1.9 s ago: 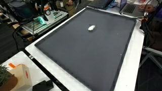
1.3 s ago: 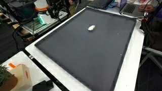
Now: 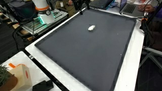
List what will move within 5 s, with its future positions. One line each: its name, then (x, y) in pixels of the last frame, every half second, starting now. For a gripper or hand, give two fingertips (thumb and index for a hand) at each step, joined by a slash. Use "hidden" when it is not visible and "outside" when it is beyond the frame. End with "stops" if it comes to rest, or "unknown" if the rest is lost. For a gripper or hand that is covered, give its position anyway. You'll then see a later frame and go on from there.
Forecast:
gripper: (82, 15)/(89, 10) (85, 15)/(92, 11) (86, 14)/(93, 10) (88, 14)/(96, 10) (89, 13)/(96, 9) (90, 12)/(98, 8) (94, 7)/(102, 5) (95, 7)/(103, 4) (99, 9)/(107, 6) (103, 11)/(112, 8) (103, 11)/(112, 8)

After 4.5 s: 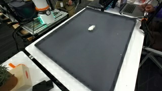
gripper: (103, 11)/(112, 8) (103, 11)/(113, 8) (101, 12)/(110, 9) (92, 9)/(100, 7) (95, 10)/(102, 7) (96, 17)/(104, 12) (97, 21)/(105, 17) (96, 25)/(104, 21) (93, 30)/(101, 26) (91, 29)/(98, 25) (91, 29)/(99, 25)

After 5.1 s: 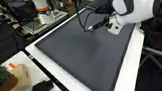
human hand on the left: (68, 3)/(70, 5) (68, 3)/(69, 4) (70, 2)/(71, 4) outside outside outside outside outside outside outside (78, 3)/(78, 6)
gripper: (92, 28)/(100, 24) (99, 22)/(106, 15) (102, 17)/(108, 10) (101, 18)/(107, 11) (99, 21)/(104, 14) (96, 21)/(101, 13) (89, 17)/(95, 9) (79, 12)/(84, 3) (82, 13)/(87, 5) (80, 12)/(85, 5) (80, 11)/(86, 4)

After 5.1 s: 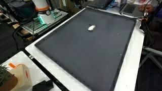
teal scoop: (76, 6) (80, 8) (82, 4) (84, 2) (83, 1) (82, 2) (83, 1) (83, 1) (90, 3) (91, 8) (90, 14)
human hand on the left: (78, 3)/(78, 6) (80, 5)/(80, 7) (83, 2)/(84, 4) outside outside (83, 1)/(84, 2) outside outside outside outside outside
gripper: (81, 9)/(86, 2) outside outside outside outside outside outside outside outside (89, 3)/(91, 0) (89, 6)/(92, 3)

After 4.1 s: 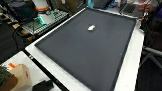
teal scoop: (91, 3) (91, 9) (90, 15) (90, 21) (90, 22) (89, 24) (87, 22) (82, 13) (80, 7) (78, 6) (74, 2)
human hand on the left: outside outside outside outside outside outside outside outside outside (73, 1)/(74, 2) (77, 1)/(77, 3)
gripper: outside (89, 3)/(92, 1) (89, 6)/(92, 4) (90, 14)/(93, 12) (92, 16)/(95, 15) (91, 19)/(94, 17) (88, 17)/(92, 16) (82, 3)/outside outside outside outside

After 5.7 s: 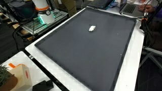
human hand on the right: (141, 10)/(138, 8) (141, 10)/(138, 8) (141, 10)/(138, 8) (141, 10)/(138, 8) (141, 10)/(138, 8) outside outside outside outside (155, 18)/(153, 20) (155, 18)/(153, 20)
gripper: outside (74, 8)/(80, 1) (76, 12)/(81, 6) (78, 12)/(83, 6) (85, 15)/(91, 10) (87, 22)/(93, 17) (88, 22)/(93, 18) (89, 22)/(96, 17) (87, 22)/(93, 18) (86, 22)/(92, 18) (87, 22)/(92, 17)

